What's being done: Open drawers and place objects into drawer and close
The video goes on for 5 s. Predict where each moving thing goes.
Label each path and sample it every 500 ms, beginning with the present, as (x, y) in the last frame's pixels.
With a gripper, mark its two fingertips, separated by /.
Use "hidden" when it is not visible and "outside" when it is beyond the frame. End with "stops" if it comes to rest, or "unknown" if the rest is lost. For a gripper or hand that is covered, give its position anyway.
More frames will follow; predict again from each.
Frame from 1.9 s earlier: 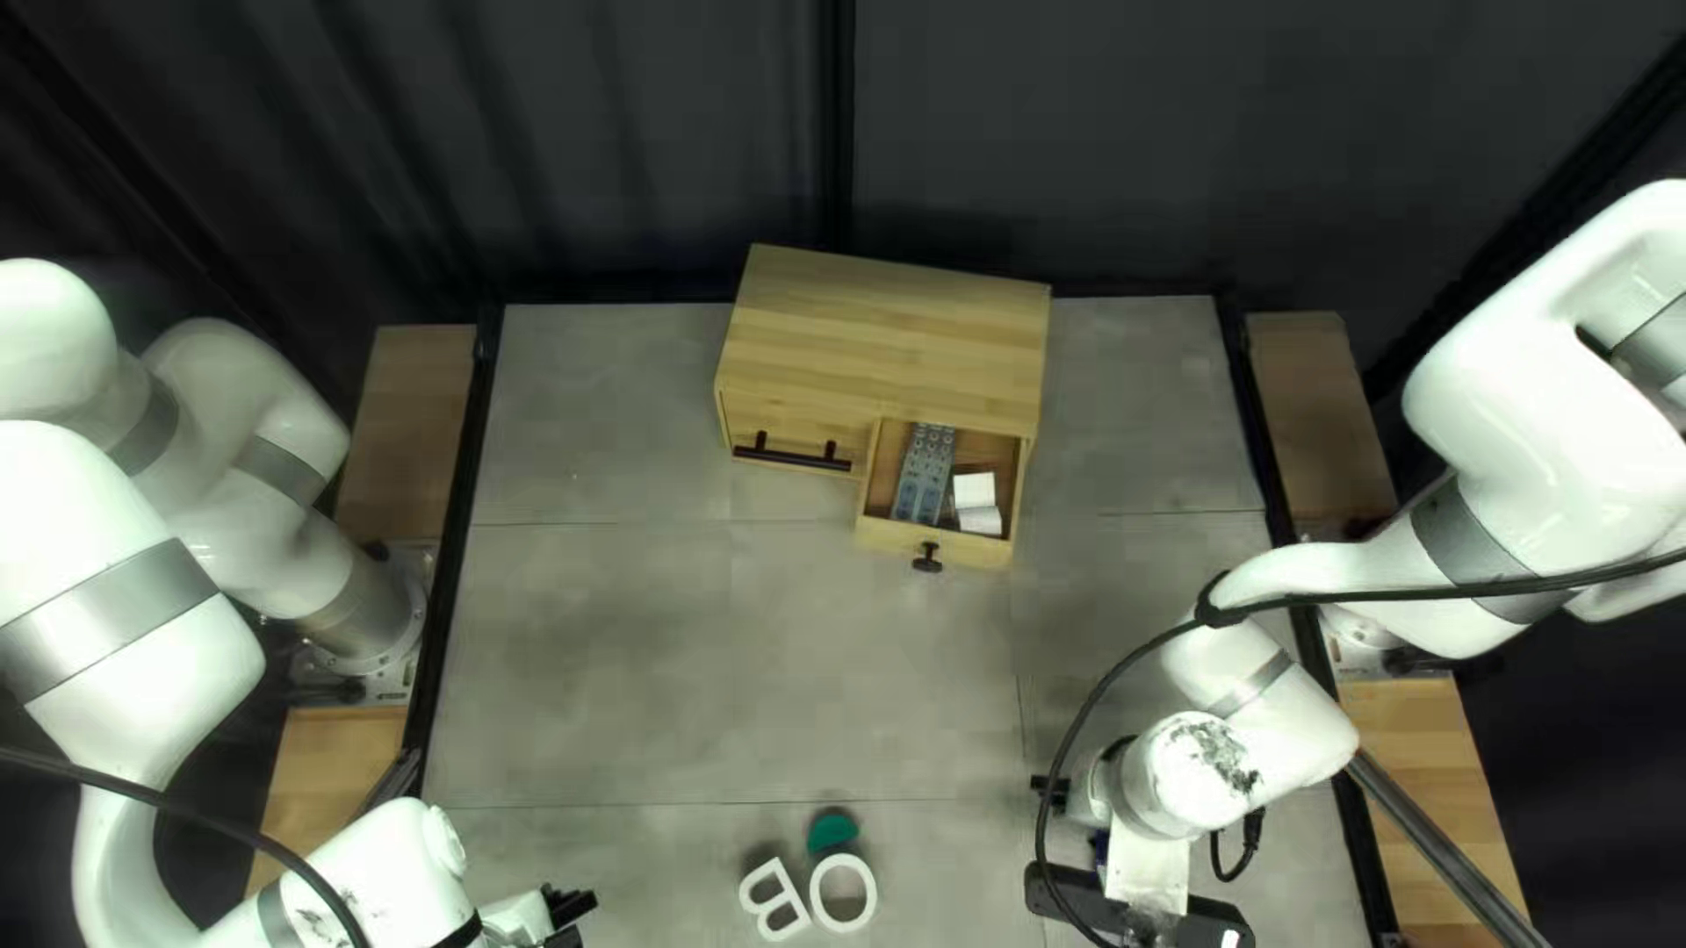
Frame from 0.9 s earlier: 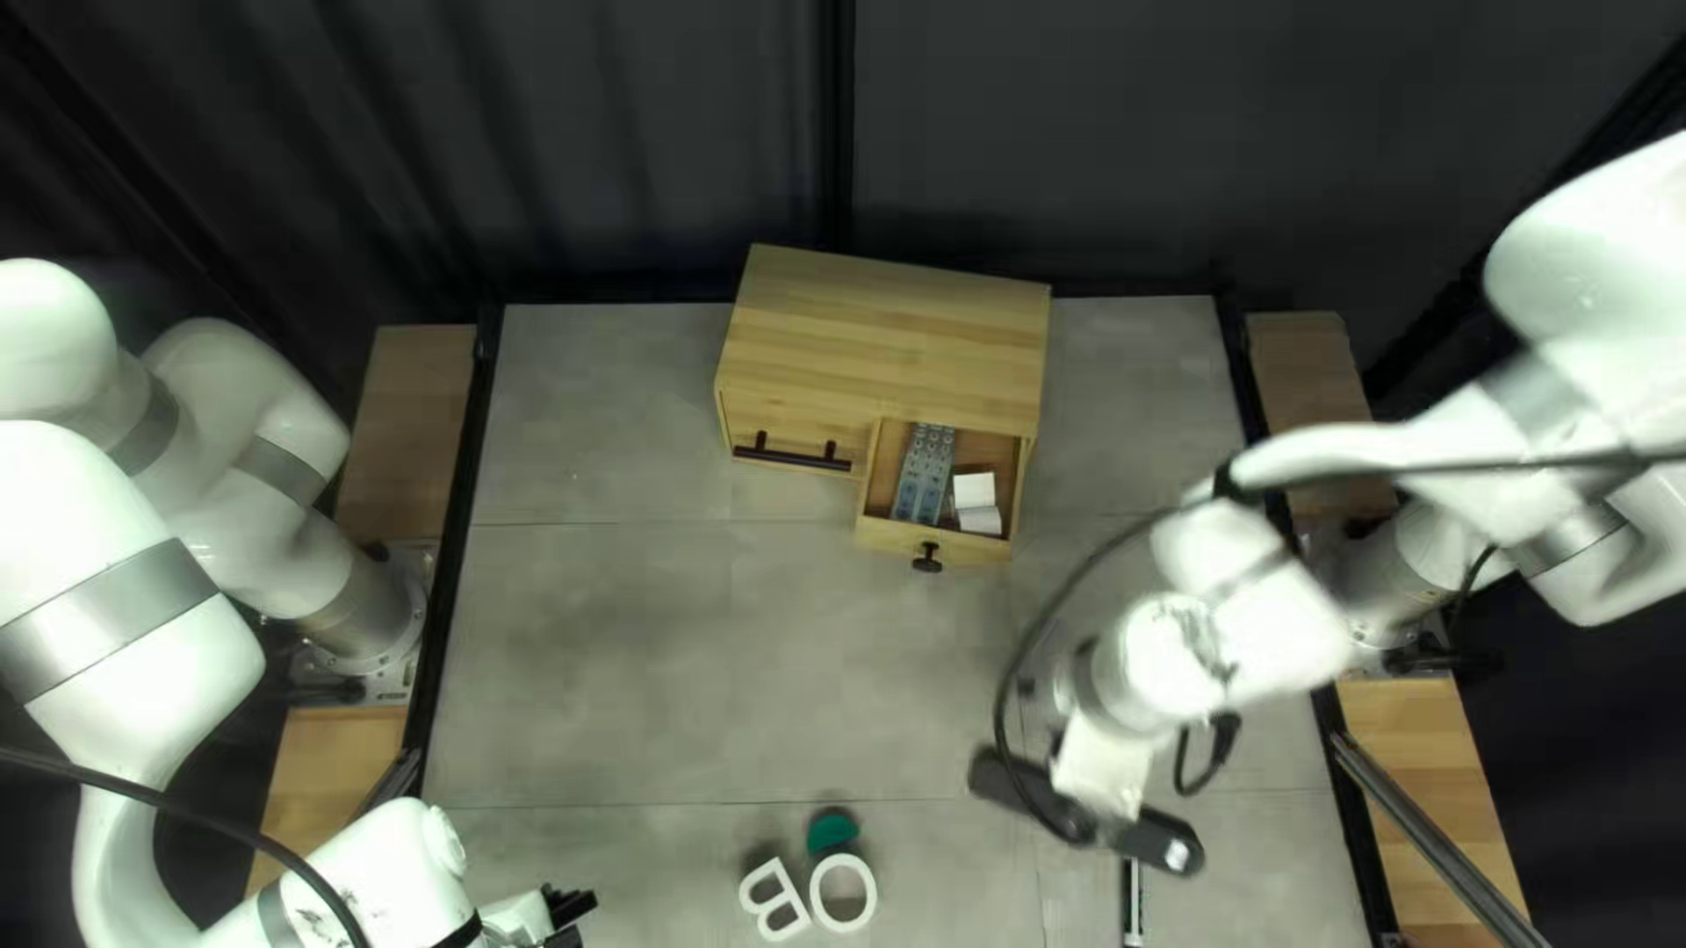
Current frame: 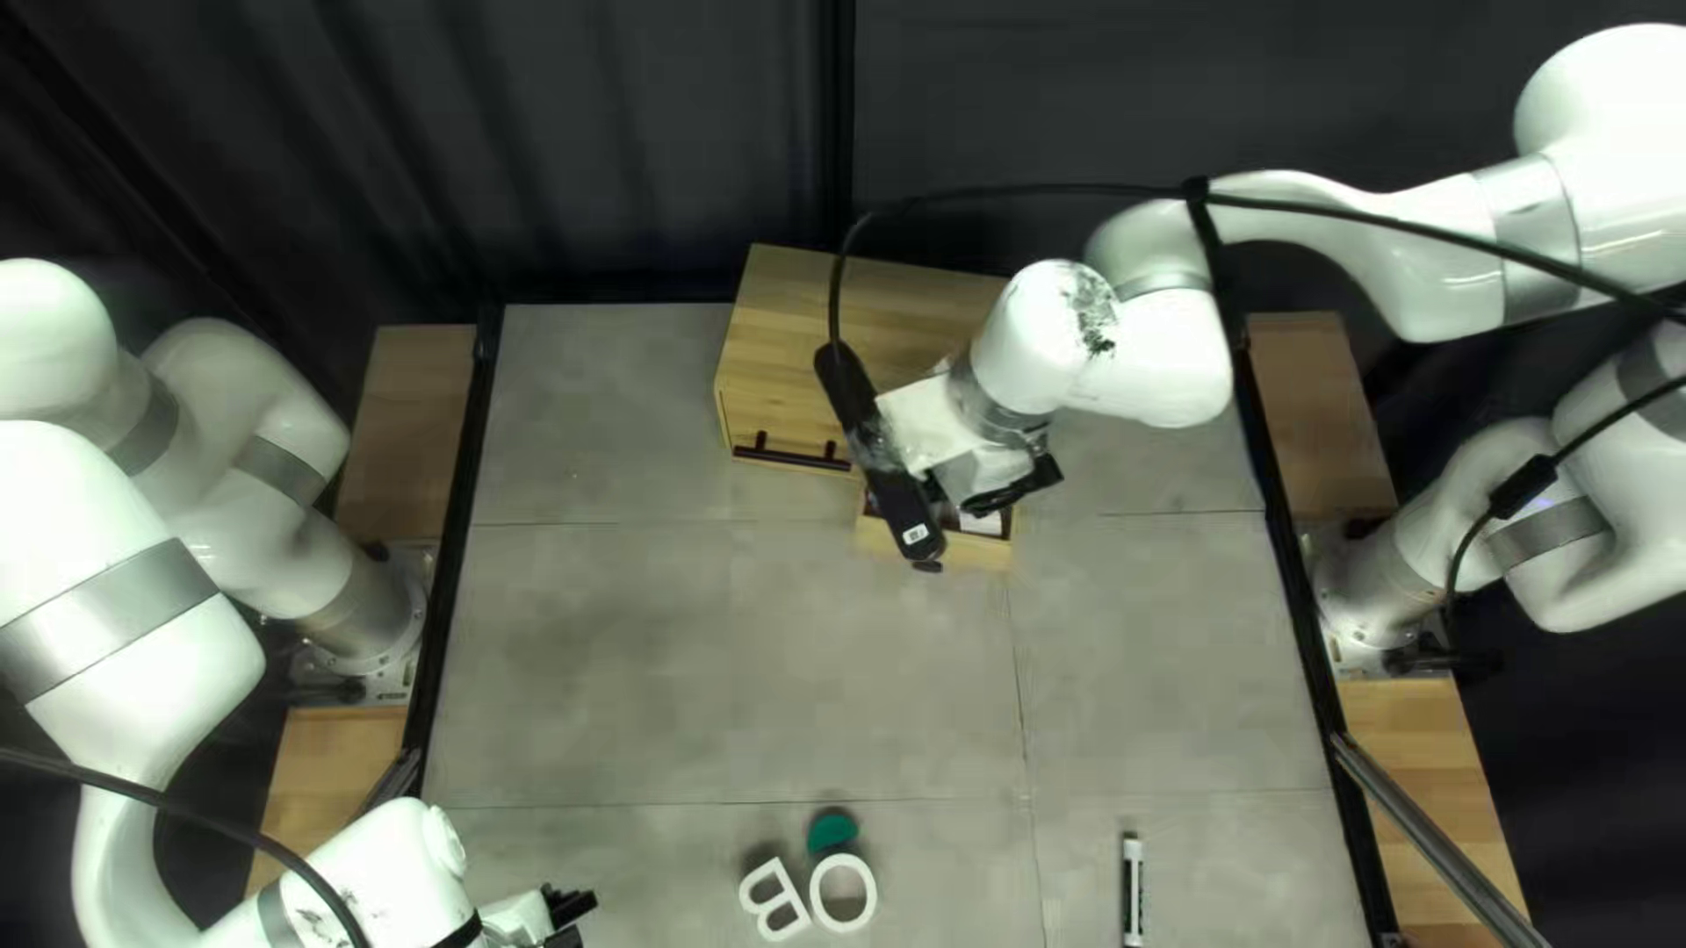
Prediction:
right gripper: (919, 477)/(927, 495) (919, 487)/(930, 510) (936, 475)/(952, 516) (1024, 683)/(1052, 714) (1095, 857)/(1135, 876) (1119, 917)/(1163, 927) (1115, 906)/(1160, 914) (1110, 884)/(1153, 892) (1101, 856)/(1136, 865) (1093, 827)/(1118, 837) (1076, 784)/(1094, 795)

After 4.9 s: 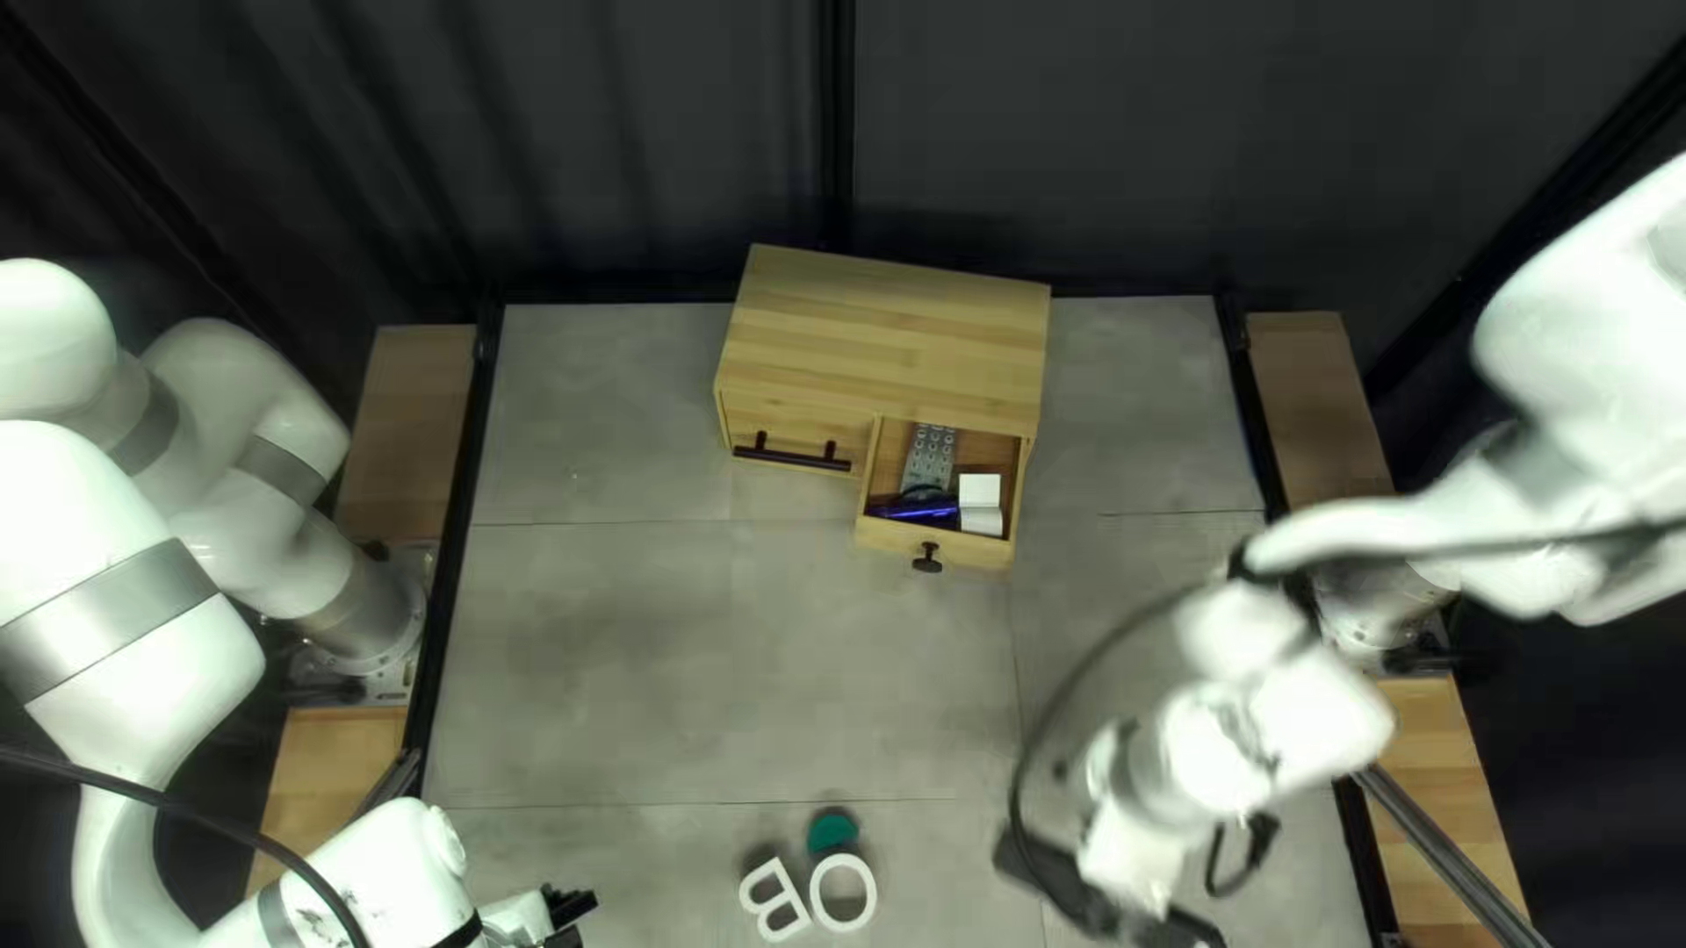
right gripper: (1085, 803)/(1104, 814) (1027, 682)/(1043, 694) (968, 560)/(982, 575) (931, 492)/(944, 508) (917, 472)/(930, 486) (910, 455)/(937, 482) (923, 496)/(954, 520) (938, 546)/(972, 563) (954, 595)/(990, 607) (924, 615)/(959, 624) (899, 616)/(934, 624)

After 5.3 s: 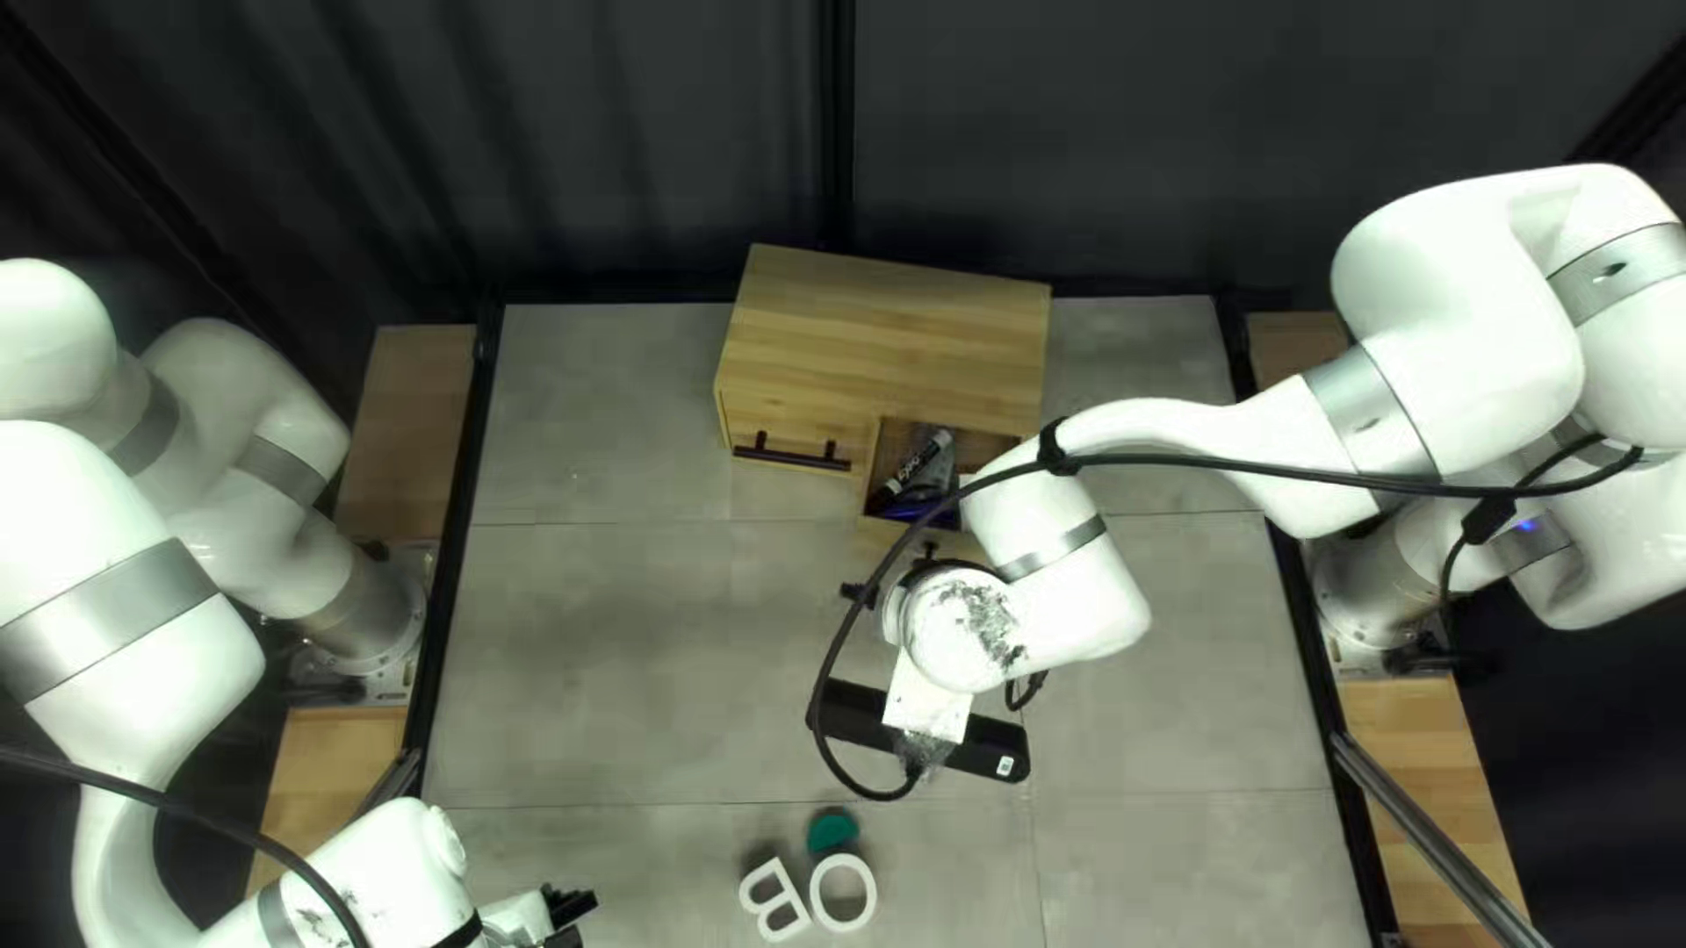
right gripper: (896, 603)/(933, 611) (898, 584)/(935, 592) (900, 573)/(937, 581) (903, 565)/(940, 573) (902, 557)/(939, 565) (904, 550)/(941, 558) (908, 545)/(945, 553) (914, 538)/(950, 546) (914, 533)/(951, 541) (914, 525)/(951, 533) (914, 514)/(951, 522)

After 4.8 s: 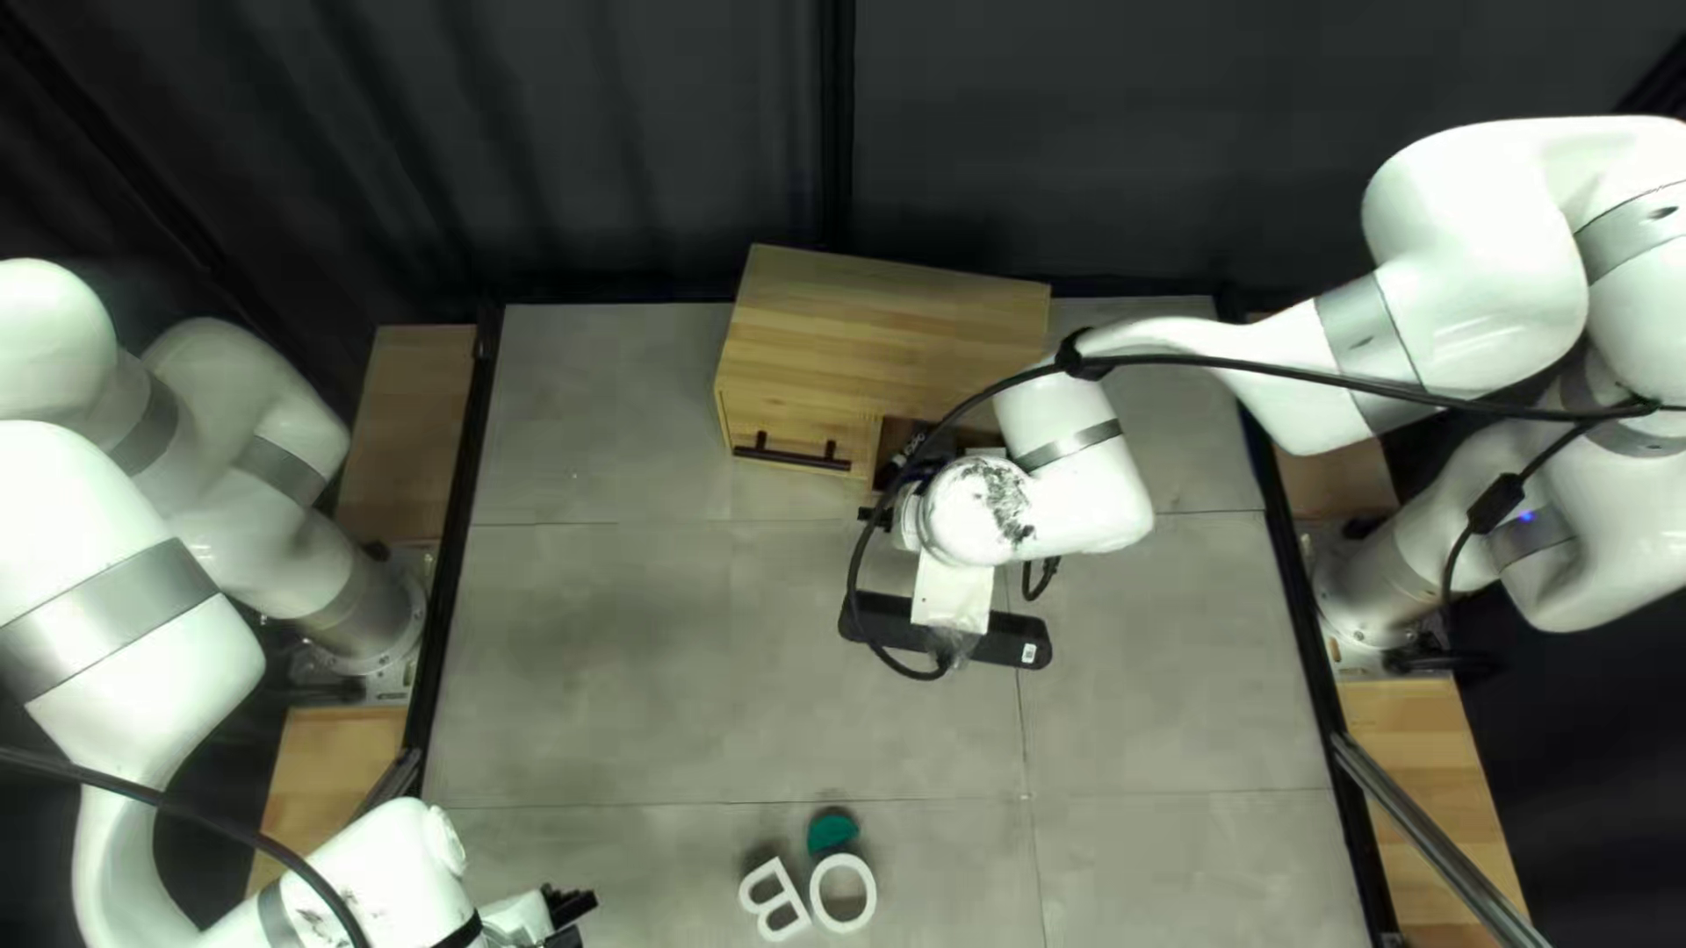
right gripper: (914, 519)/(951, 527) (914, 508)/(951, 516) (914, 500)/(951, 508) (917, 482)/(954, 490) (918, 474)/(955, 482) (919, 467)/(956, 475) (919, 463)/(956, 471) (919, 464)/(956, 472) (919, 484)/(956, 492) (912, 538)/(949, 549) (908, 566)/(945, 579)

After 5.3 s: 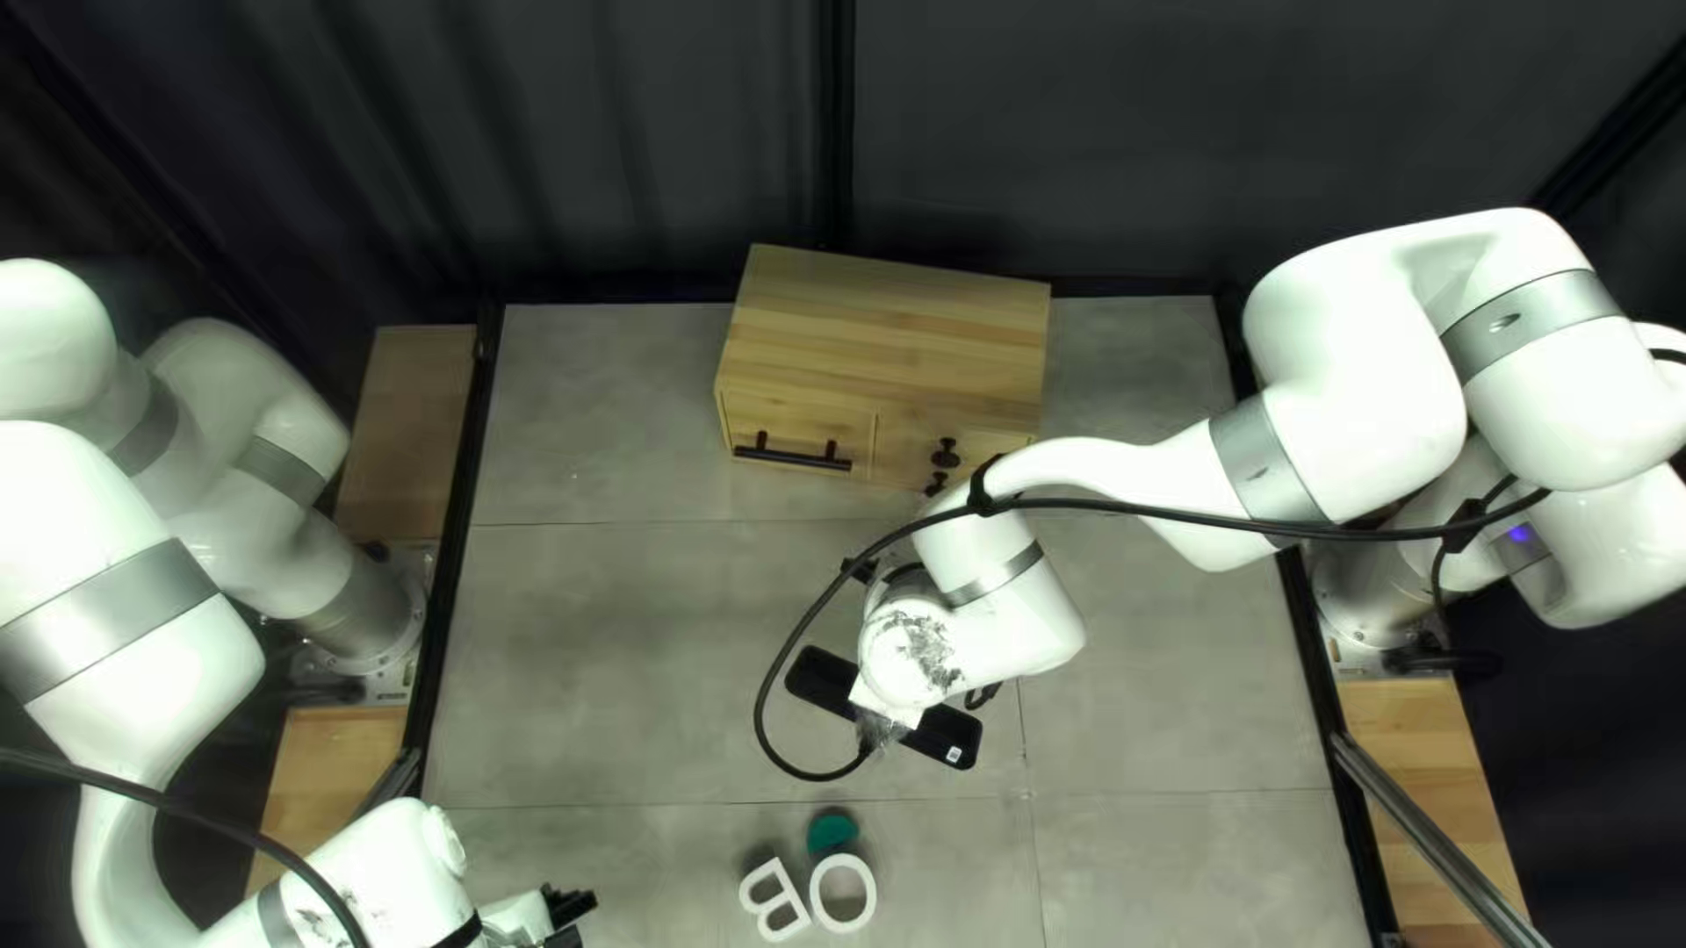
right gripper: (906, 566)/(943, 579) (909, 545)/(949, 556) (908, 521)/(950, 532) (906, 508)/(948, 518) (908, 498)/(951, 508) (911, 487)/(954, 497) (917, 483)/(957, 493) (922, 483)/(956, 492) stops

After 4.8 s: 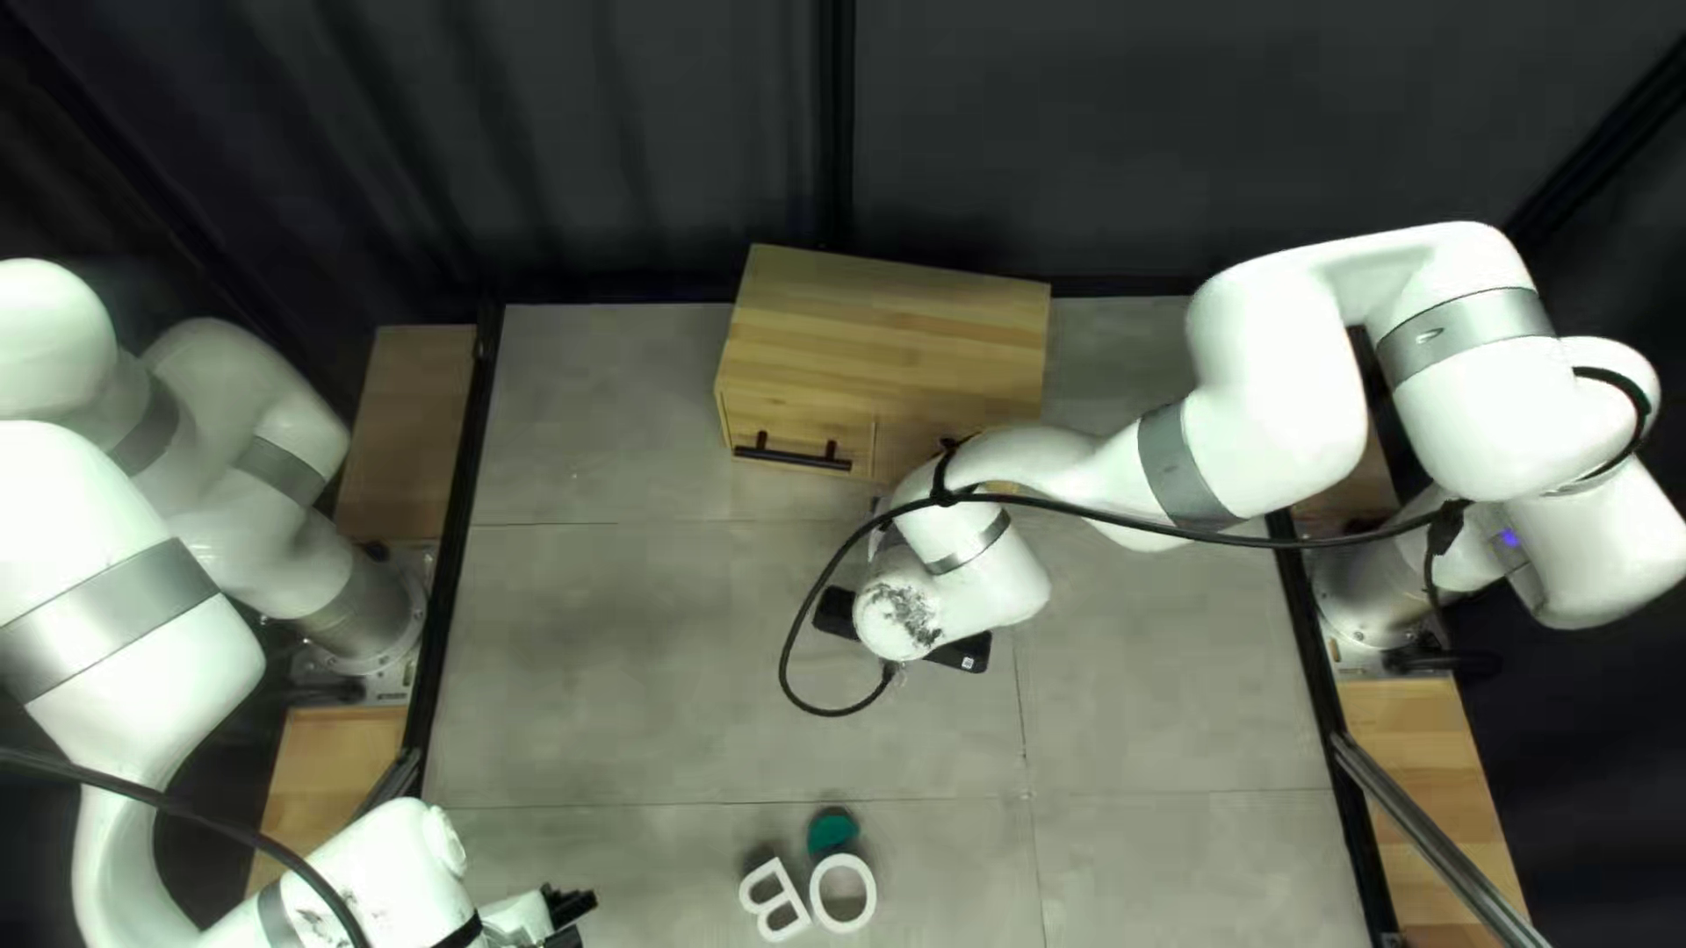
right gripper: (930, 487)/(948, 492) (930, 492)/(948, 497) (927, 498)/(946, 503) (927, 503)/(945, 509) (922, 514)/(940, 520) (919, 525)/(938, 530) (913, 531)/(940, 539) (907, 538)/(942, 547) (900, 539)/(941, 550) (896, 529)/(938, 540) (897, 521)/(939, 532)

